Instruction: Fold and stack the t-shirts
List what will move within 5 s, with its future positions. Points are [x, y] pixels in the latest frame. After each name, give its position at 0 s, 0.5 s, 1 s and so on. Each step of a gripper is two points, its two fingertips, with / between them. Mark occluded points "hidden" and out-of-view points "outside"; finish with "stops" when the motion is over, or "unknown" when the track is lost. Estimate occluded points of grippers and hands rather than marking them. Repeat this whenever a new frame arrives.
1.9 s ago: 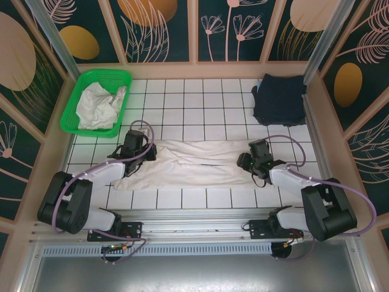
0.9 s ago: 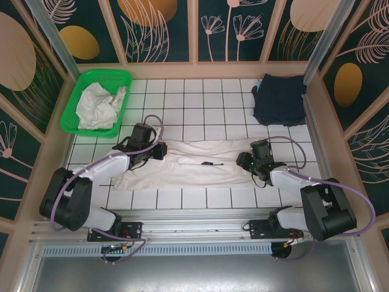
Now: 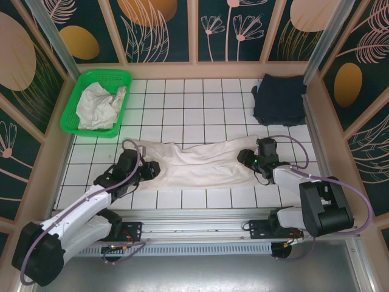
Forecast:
white t-shirt: [192, 165] [192, 165] [194, 162] [195, 163] [198, 161] stops
robot's left gripper: [151, 167]/[158, 166] [148, 159]/[160, 157] [133, 167]/[141, 164] [134, 149]/[145, 145] [134, 143]/[135, 143] [133, 144]/[141, 141] [138, 138]/[138, 137] [131, 138]/[132, 138] [130, 127]/[144, 126] [169, 152]/[187, 164] [170, 158]/[187, 173]
robot's right gripper: [240, 156]/[247, 160] [240, 154]/[247, 158] [247, 150]/[253, 154] [238, 144]/[244, 148] [245, 145]/[251, 149] [242, 143]/[248, 147] [240, 142]/[246, 146] [242, 143]/[248, 147] [242, 135]/[253, 140] [246, 137]/[262, 145] [250, 139]/[266, 147]

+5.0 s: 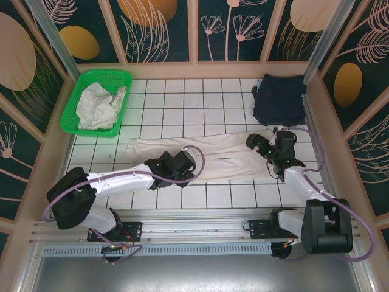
robot's left gripper: [170, 158]/[186, 173] [167, 159]/[180, 168] [153, 169]/[170, 167] [161, 167]/[167, 166] [163, 164]/[163, 164] [167, 164]/[168, 164] [164, 161]/[164, 161] [151, 172]/[163, 171] [154, 180]/[155, 180] [152, 171]/[153, 171] [148, 164]/[160, 160]
robot's right gripper: [250, 139]/[266, 148] [250, 140]/[266, 149] [249, 139]/[264, 148] [249, 140]/[264, 149] [249, 140]/[264, 149] [249, 140]/[263, 149] [248, 141]/[262, 149] [246, 142]/[260, 150] [240, 144]/[255, 151] stops

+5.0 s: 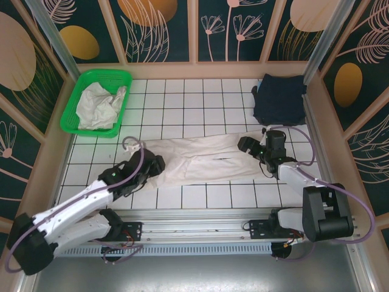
white t-shirt: [198, 161] [198, 161] [202, 154] [204, 149] [206, 146] [208, 145] [209, 143] [210, 143] [210, 143] [200, 142] [200, 142]
robot's left gripper: [148, 165]/[160, 161] [143, 159]/[155, 155] [145, 145]/[156, 141] [161, 114]/[171, 111] [163, 101]/[174, 98] [182, 110]/[187, 109] [197, 96]/[201, 95] [197, 82]/[205, 80] [194, 102]/[201, 101] [203, 99]/[209, 97] [199, 95]/[208, 94]
robot's right gripper: [241, 142]/[256, 148] [241, 146]/[253, 153] [243, 142]/[256, 149] [232, 155]/[246, 161] [232, 156]/[248, 162] [219, 160]/[235, 164] [201, 168]/[218, 171] [208, 160]/[226, 165] [215, 167]/[232, 170] [194, 172]/[211, 174] [217, 186]/[233, 192]

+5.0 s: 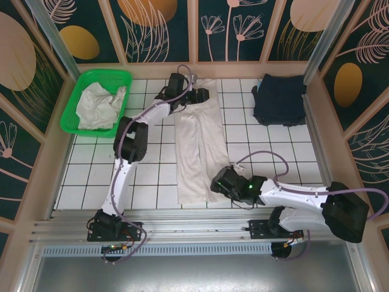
white t-shirt: [200, 142] [200, 142] [200, 142] [200, 142] [200, 142] [200, 141] [200, 136] [199, 129] [199, 125] [199, 122] [199, 121]
robot's left gripper: [200, 96]/[208, 94] [180, 117]/[191, 117] [173, 180]/[184, 181] [176, 199]/[187, 201] [181, 199]/[189, 200] [187, 199]/[188, 199] [190, 176]/[190, 176] [185, 161]/[185, 161] [177, 146]/[177, 146] [178, 136]/[179, 136] [182, 128]/[182, 128]
robot's right gripper: [215, 185]/[231, 191] [222, 177]/[238, 183] [233, 189]/[247, 193] [234, 191]/[247, 194] [228, 193]/[239, 194] [226, 193]/[227, 193] [225, 172]/[225, 172] [226, 156]/[226, 156] [220, 137]/[220, 137] [218, 133]/[219, 133] [216, 124]/[221, 125]

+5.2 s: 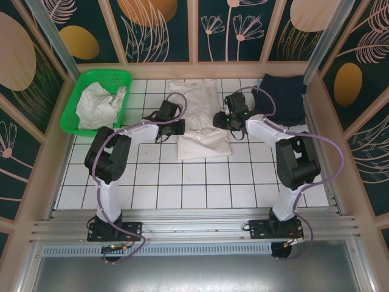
white t-shirt: [199, 120] [199, 120] [199, 120] [199, 120] [198, 122] [197, 127] [198, 128] stops
robot's left gripper: [181, 127]/[182, 127] [175, 126]/[179, 126] [168, 134]/[175, 134] [180, 149]/[182, 149] [175, 157]/[175, 157] [175, 139]/[181, 139] [177, 133]/[178, 133] [171, 127]/[177, 127] [178, 151]/[184, 152] [167, 160]/[175, 160] [174, 166]/[182, 167]
robot's right gripper: [216, 122]/[225, 123] [200, 143]/[206, 143] [197, 131]/[203, 132] [198, 121]/[203, 122] [207, 148]/[213, 149] [213, 158]/[219, 159] [216, 160]/[222, 161] [220, 157]/[226, 158] [219, 135]/[223, 136] [224, 131]/[232, 133] [223, 161]/[232, 163]

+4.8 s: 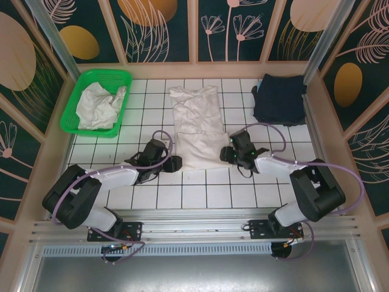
white t-shirt: [199, 129] [199, 130] [197, 131] [193, 126] [191, 123] [191, 121] [191, 119] [190, 117] [192, 120] [193, 124] [195, 129]
robot's left gripper: [171, 161]/[180, 161] [175, 166]/[181, 167] [178, 168]/[178, 168] [170, 149]/[170, 149] [160, 131]/[161, 131] [161, 117]/[161, 117] [170, 94]/[170, 94] [157, 97]/[174, 92] [169, 113]/[179, 113] [176, 138]/[182, 138] [182, 118]/[191, 119]
robot's right gripper: [224, 154]/[234, 156] [225, 163]/[229, 164] [227, 163]/[227, 163] [217, 133]/[217, 133] [212, 127]/[212, 128] [211, 121]/[211, 121] [213, 103]/[213, 103] [214, 100]/[220, 104] [203, 104]/[205, 105] [213, 106]/[217, 108] [209, 136]/[214, 138]

